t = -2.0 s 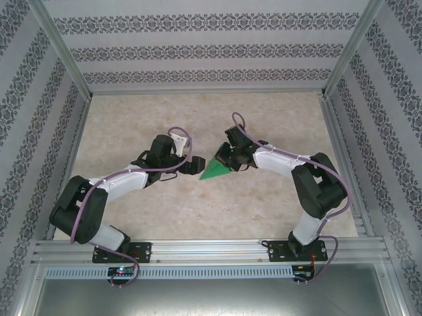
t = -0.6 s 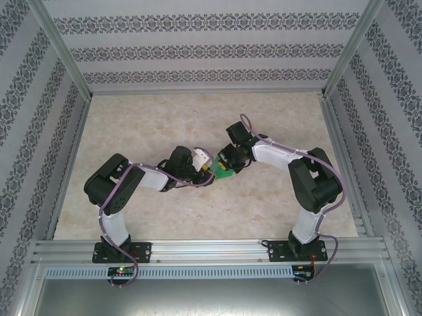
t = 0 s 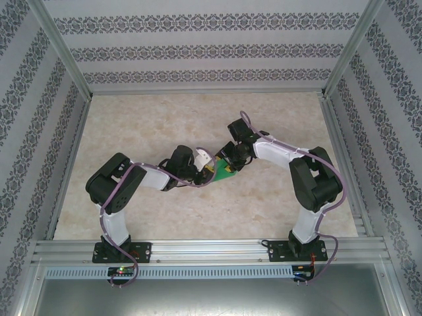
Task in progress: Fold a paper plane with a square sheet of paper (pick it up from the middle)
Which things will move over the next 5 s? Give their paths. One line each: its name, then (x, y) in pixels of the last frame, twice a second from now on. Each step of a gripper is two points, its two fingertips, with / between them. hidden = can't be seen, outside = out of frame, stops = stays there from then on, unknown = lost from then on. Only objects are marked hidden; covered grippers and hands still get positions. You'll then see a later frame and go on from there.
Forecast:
robot's left gripper: (214, 171)/(216, 174) (216, 171)/(218, 172) (216, 175)/(217, 176) (219, 176)/(220, 176) (220, 178)/(221, 178) (217, 175)/(222, 177) (214, 172)/(218, 172) (219, 174)/(221, 174) stops
robot's right gripper: (219, 160)/(226, 167) (231, 149)/(240, 158) (224, 159)/(232, 165) (224, 163)/(231, 168) (225, 166)/(231, 172) stops

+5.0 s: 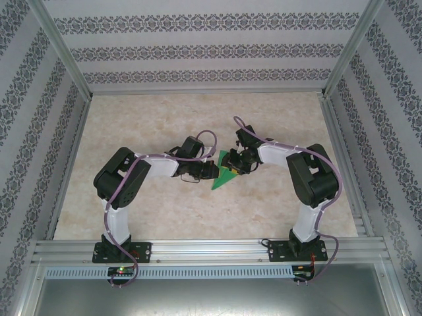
robot's right gripper: (224, 167)/(231, 171) (223, 168)/(230, 172) (224, 170)/(231, 172) (223, 168)/(230, 171) (230, 160)/(233, 161) (222, 168)/(222, 168) (221, 172)/(221, 172) (223, 170)/(223, 170) (225, 168)/(225, 168) (219, 171)/(219, 171) (238, 155)/(238, 155)

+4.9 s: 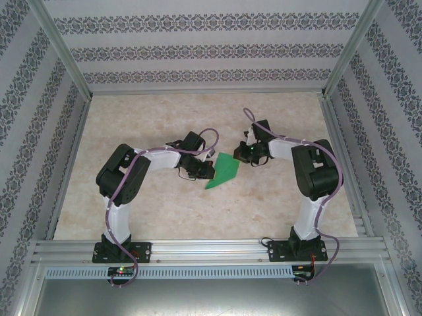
robot's left gripper: (212, 179)/(213, 179) (212, 179)/(212, 179) (211, 179)/(212, 179) (211, 180)/(211, 180) (211, 180)/(211, 180) (211, 179)/(211, 179) (214, 173)/(215, 173) (211, 184)/(212, 183) (209, 188)/(210, 188) (205, 193)/(206, 192) (205, 180)/(205, 180)
robot's right gripper: (234, 158)/(234, 158) (226, 153)/(226, 153) (219, 167)/(219, 167) (231, 159)/(231, 159) (233, 151)/(233, 151) (217, 169)/(217, 169) (218, 170)/(218, 170) (217, 170)/(217, 170) (217, 170)/(217, 170) (217, 170)/(217, 170) (214, 167)/(214, 167)

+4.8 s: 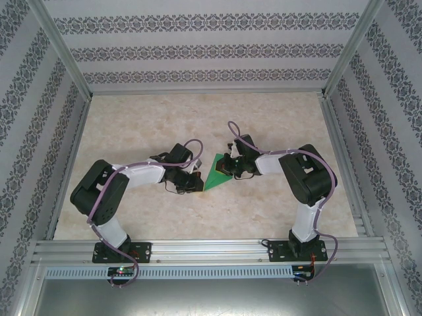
robot's left gripper: (203, 191)/(203, 191) (206, 177)/(207, 177) (208, 174)/(209, 174) (202, 182)/(202, 182) (197, 186)/(198, 186) (203, 181)/(204, 181) (202, 183)/(202, 183) (202, 184)/(202, 184) (201, 184)/(202, 184) (203, 180)/(203, 180) (177, 150)/(196, 148)
robot's right gripper: (216, 170)/(216, 170) (212, 165)/(212, 165) (212, 166)/(212, 166) (212, 166)/(212, 166) (212, 166)/(212, 166) (212, 166)/(212, 166) (211, 165)/(211, 165) (206, 175)/(206, 175) (225, 160)/(225, 160) (237, 149)/(238, 150) (226, 151)/(240, 160)

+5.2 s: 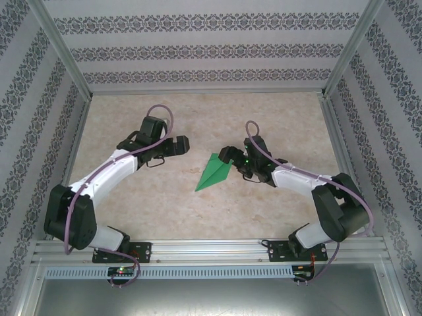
green folded paper: (215, 171) (215, 171) (215, 171) (212, 165) (208, 158) (200, 139) (198, 140) (188, 144) (171, 152) (168, 162) (171, 166)
robot's left gripper: (164, 148)/(186, 145) (159, 151)/(180, 147) (159, 153)/(179, 148) (161, 155)/(180, 148) (172, 159)/(187, 149) (188, 154)/(195, 141) (193, 145)/(195, 140) (190, 147)/(190, 147) (164, 151)/(165, 151) (168, 164)/(179, 168) (150, 153)/(172, 150)
robot's right gripper: (221, 156)/(237, 166) (215, 163)/(225, 171) (207, 161)/(213, 166) (208, 161)/(211, 164) (209, 148)/(209, 148) (201, 132)/(201, 132) (199, 135)/(199, 135) (203, 136)/(206, 143) (225, 135)/(240, 144) (232, 143)/(248, 152) (203, 159)/(211, 162)

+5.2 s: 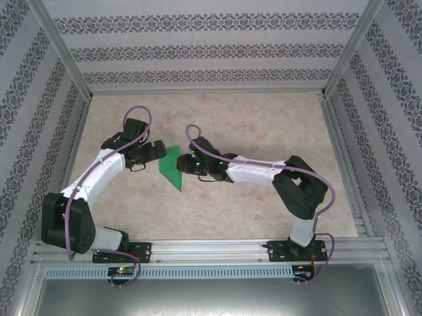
green folded paper: (171, 166) (171, 166) (188, 168) (200, 170) stops
robot's left gripper: (139, 159)/(161, 152) (132, 161)/(153, 150) (135, 161)/(155, 149) (145, 161)/(163, 150) (161, 167)/(176, 155) (170, 174)/(186, 162) (179, 179)/(192, 168) (187, 178)/(196, 170) (192, 178)/(198, 171) (197, 174)/(201, 169) (199, 171)/(199, 170)
robot's right gripper: (180, 164)/(186, 166) (169, 175)/(175, 176) (183, 175)/(189, 175) (206, 180)/(213, 179) (203, 171)/(211, 173) (201, 173)/(208, 175) (206, 171)/(212, 174) (206, 170)/(212, 173) (206, 169)/(212, 173) (206, 169)/(212, 173) (204, 167)/(214, 171)

